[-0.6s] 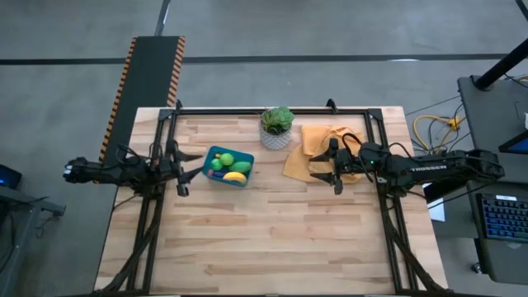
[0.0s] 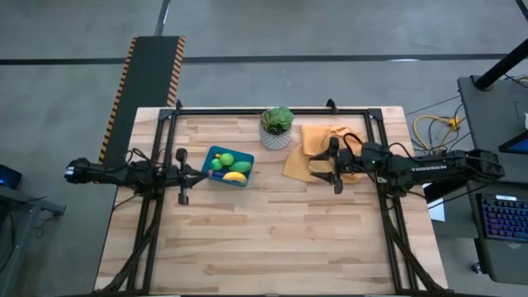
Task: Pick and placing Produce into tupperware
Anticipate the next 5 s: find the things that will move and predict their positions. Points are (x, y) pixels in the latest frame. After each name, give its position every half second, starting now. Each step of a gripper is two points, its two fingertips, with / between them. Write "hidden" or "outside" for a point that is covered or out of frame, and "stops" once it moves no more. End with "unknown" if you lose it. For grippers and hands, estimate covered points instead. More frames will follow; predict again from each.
robot's right gripper: (309, 173)/(308, 160) (317, 165)/(318, 151) (333, 172)/(332, 158) (327, 182)/(325, 169) (323, 178)/(323, 173) stops

